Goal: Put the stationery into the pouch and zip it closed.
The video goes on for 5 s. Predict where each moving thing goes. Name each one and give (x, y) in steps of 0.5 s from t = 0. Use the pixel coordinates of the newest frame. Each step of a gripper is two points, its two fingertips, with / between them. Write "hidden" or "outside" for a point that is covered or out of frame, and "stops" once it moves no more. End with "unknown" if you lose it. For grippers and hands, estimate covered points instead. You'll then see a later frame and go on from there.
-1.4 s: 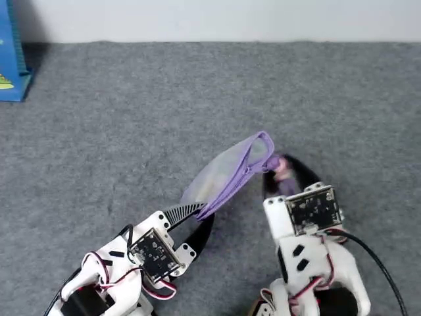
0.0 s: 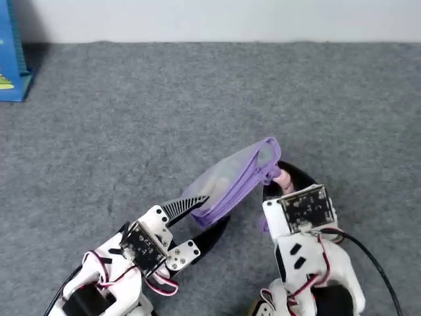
purple mesh zipper pouch: (234, 181) (230, 180) (226, 179) (222, 178) (222, 177) (221, 176) (221, 176) (220, 176) (216, 174) (222, 174) (225, 171)
left gripper: (210, 196)/(231, 215) (205, 195)/(221, 209) (199, 193)/(212, 203) (195, 192)/(203, 197) (195, 192)/(203, 197) (195, 192)/(203, 197) (195, 192)/(203, 197) (194, 191)/(203, 197) (192, 190)/(201, 196) (196, 191)/(205, 197) (197, 191)/(207, 198)
right gripper: (270, 167)/(278, 161) (296, 157)/(302, 154) (321, 148)/(327, 147) (343, 140)/(349, 140) (288, 171)/(305, 161) (241, 196)/(269, 178) (231, 195)/(264, 174) (229, 186)/(260, 168) (226, 176)/(239, 169) (266, 144)/(277, 140) (271, 136)/(285, 132)

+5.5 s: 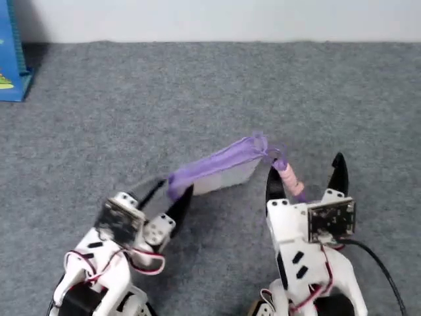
purple mesh zipper pouch: (218, 168) (219, 190) (242, 228) stops
left gripper: (166, 178)/(193, 184) (102, 145)/(142, 145) (86, 155)/(123, 154) (101, 173)/(116, 172) (118, 190)/(125, 188) (118, 197)/(125, 196) (117, 207)/(124, 206) stops
right gripper: (273, 165)/(340, 153) (280, 186)/(352, 173) (297, 201)/(371, 197) (289, 204)/(343, 201) (311, 191)/(317, 190) (307, 206)/(314, 205) (314, 218)/(321, 217) (314, 230)/(320, 229) stops

